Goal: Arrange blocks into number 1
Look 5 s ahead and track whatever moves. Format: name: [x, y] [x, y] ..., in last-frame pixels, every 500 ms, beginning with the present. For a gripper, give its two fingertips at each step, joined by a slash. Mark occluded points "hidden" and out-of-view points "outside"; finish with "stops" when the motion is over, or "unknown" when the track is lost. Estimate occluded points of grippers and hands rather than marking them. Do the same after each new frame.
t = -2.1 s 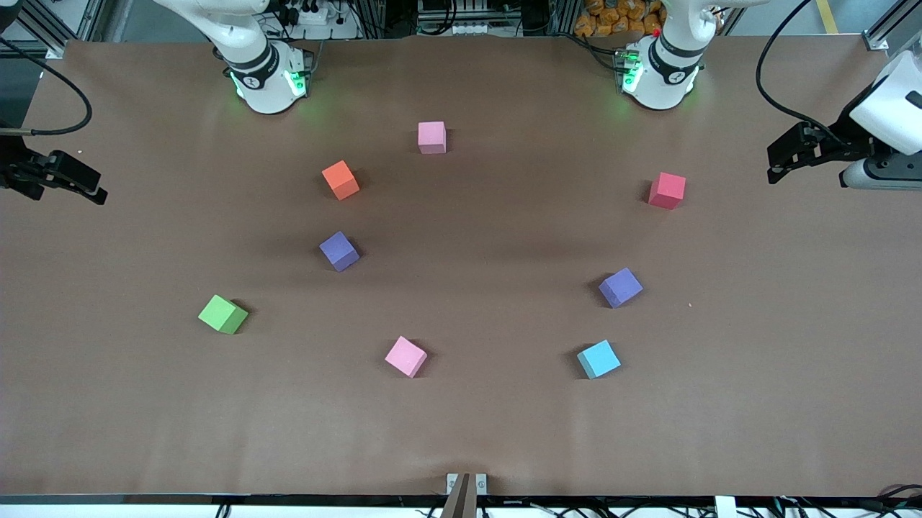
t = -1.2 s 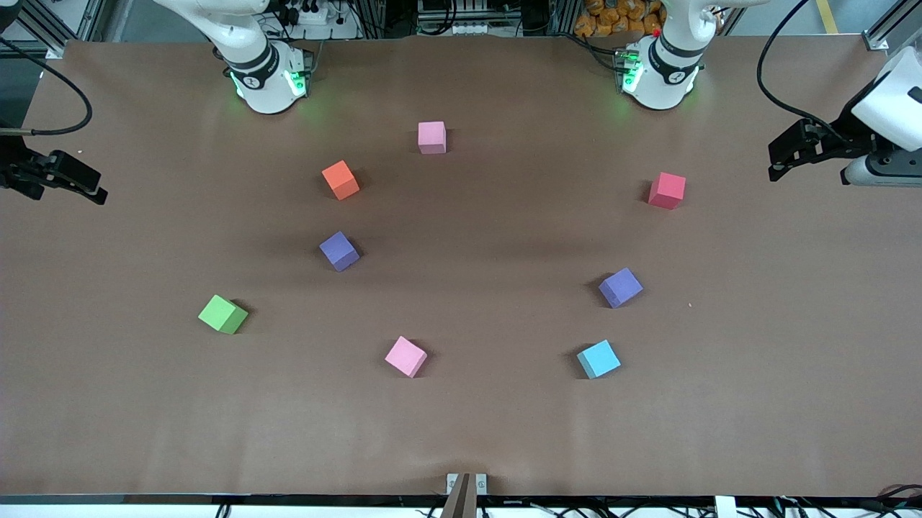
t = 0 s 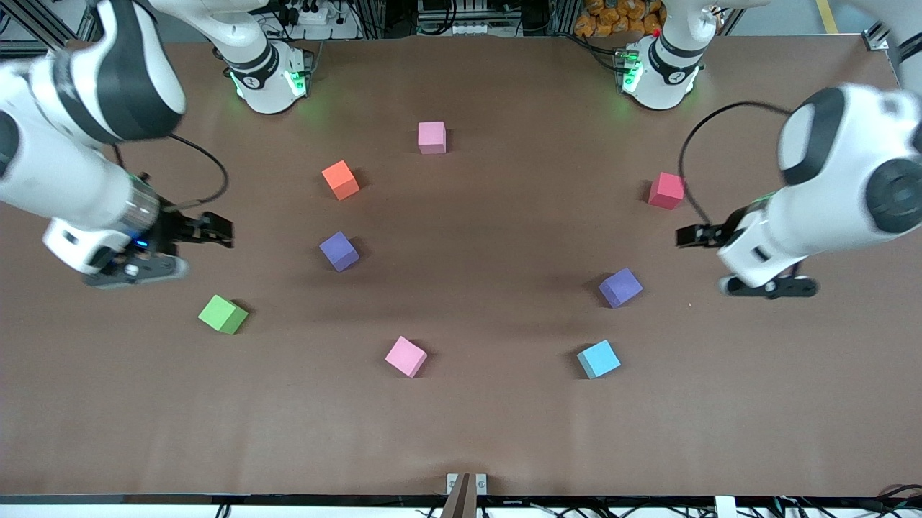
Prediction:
purple block: [340, 250] [340, 250] [340, 250] [340, 250] [340, 250] [340, 251] [341, 251] [350, 246] [387, 218] [425, 181] [430, 167]
purple block: [621, 288] [621, 288] [621, 288] [621, 288] [621, 288] [622, 288] [623, 288] [624, 288] [625, 291] [618, 295] [580, 284]
robot's left gripper: [684, 242]/[734, 243] [632, 258]/[676, 251] [616, 279]/[654, 264] [606, 290]/[639, 268] [602, 290]/[634, 269] [605, 291]/[635, 271] [611, 290]/[632, 276] [612, 289]/[632, 276] [613, 293]/[634, 280] [613, 301]/[635, 289] [570, 286]/[593, 276]
robot's right gripper: [177, 251]/[228, 243] [253, 279]/[294, 263] [310, 270]/[346, 252] [313, 264]/[348, 247] [316, 261]/[350, 243] [322, 256]/[355, 239] [326, 258]/[358, 241] [332, 256]/[354, 247] [382, 221]/[405, 217] [418, 174]/[440, 172] [419, 164]/[441, 162]

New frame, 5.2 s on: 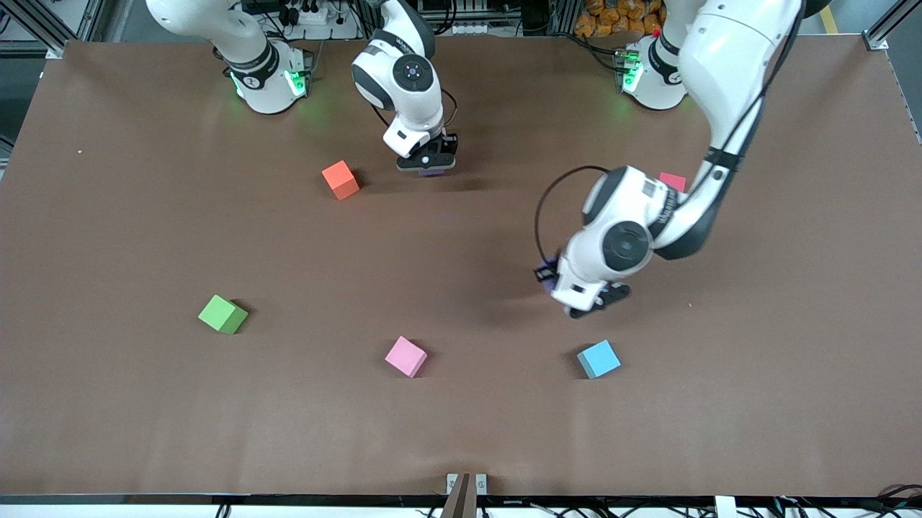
purple block: [563, 279] hidden hidden [519, 242] [466, 209] [448, 198] [438, 189] [431, 179] stops
robot's left gripper: [542, 273]/[566, 263] [492, 236]/[515, 226] [501, 243]/[523, 231] [487, 239]/[508, 227] [442, 203]/[465, 197] [430, 193]/[452, 188] [424, 187]/[446, 183] [418, 174]/[440, 171] [417, 171]/[439, 168] [410, 170]/[443, 165] [423, 202]/[459, 192]
robot's right gripper: [420, 160]/[441, 159] [423, 158]/[444, 156] [416, 159]/[449, 157] [384, 164]/[422, 166] [296, 198]/[335, 188] [262, 211]/[299, 197] [290, 204]/[324, 188] [298, 198]/[332, 182] [294, 200]/[324, 181] [305, 195]/[334, 176] [311, 194]/[340, 175]

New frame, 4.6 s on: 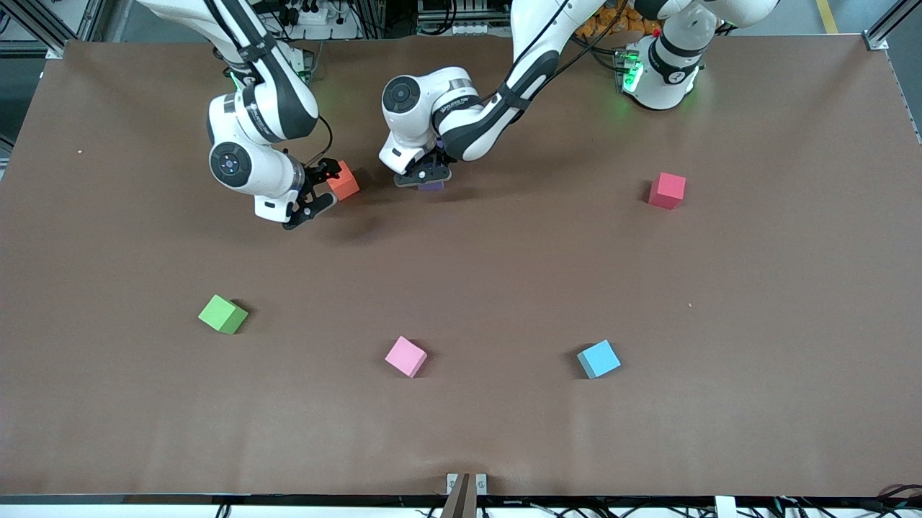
orange block: [340, 180] [341, 183] [341, 183] [341, 183] [341, 183] [341, 183] [348, 186] [366, 196] [383, 207] [398, 206] [413, 204]
robot's left gripper: [410, 171]/[443, 166] [429, 210]/[464, 198] [507, 282]/[541, 262] [554, 316]/[588, 295] [586, 336]/[621, 316] [586, 355]/[620, 336] [584, 362]/[617, 342] [585, 364]/[618, 344] [589, 364]/[614, 348] [593, 365]/[613, 353] [561, 337]/[581, 326]
robot's right gripper: [305, 195]/[335, 175] [313, 193]/[342, 174] [329, 194]/[358, 173] [330, 191]/[358, 170] [330, 189]/[358, 169] [330, 190]/[357, 170] [332, 190]/[350, 177] [333, 200]/[351, 189] [370, 209]/[392, 203] [403, 207]/[426, 207] [414, 205]/[437, 205]

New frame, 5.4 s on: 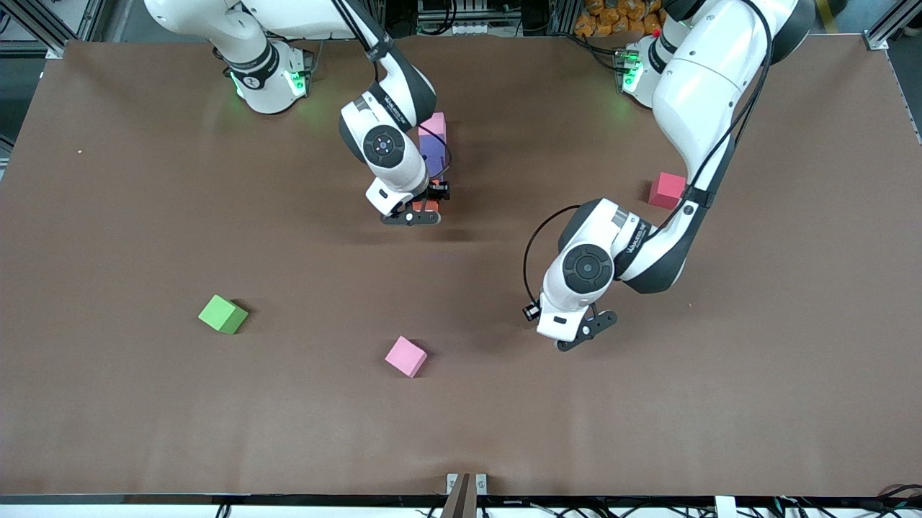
light blue block: hidden hidden hidden hidden hidden [457, 254] [447, 240] [438, 227] [433, 220] stops
robot's left gripper: [538, 312]/[558, 301] [536, 307]/[556, 295] [535, 306]/[554, 294] [527, 301]/[546, 290] [482, 273]/[502, 263] [439, 252]/[460, 245] [423, 237]/[444, 232] [424, 224]/[444, 220] [420, 217]/[441, 214] [419, 211]/[440, 207] [410, 211]/[445, 203]
robot's right gripper: [415, 200]/[437, 200] [416, 200]/[438, 199] [421, 194]/[444, 192] [411, 196]/[446, 194] [330, 218]/[372, 221] [197, 228]/[243, 237] [128, 228]/[178, 234] [79, 221]/[133, 225] [47, 221]/[104, 227] stops

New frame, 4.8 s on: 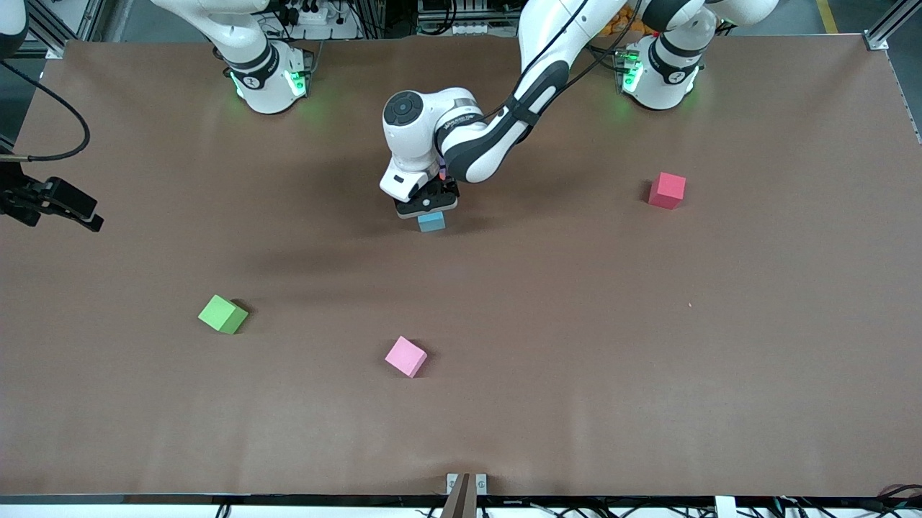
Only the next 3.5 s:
robot's left gripper: [412, 211]/[444, 204] [408, 211]/[444, 203] [445, 248]/[483, 232] [576, 310]/[616, 286] [654, 304]/[701, 290] [693, 250]/[742, 244] [723, 231]/[780, 229] [743, 175]/[805, 178]
robot's right gripper: [40, 222]/[98, 227] [40, 222]/[98, 227] [39, 222]/[98, 227] [38, 222]/[97, 227] [34, 218]/[93, 224] [27, 209]/[87, 215] [21, 202]/[85, 207] [31, 190]/[94, 195]

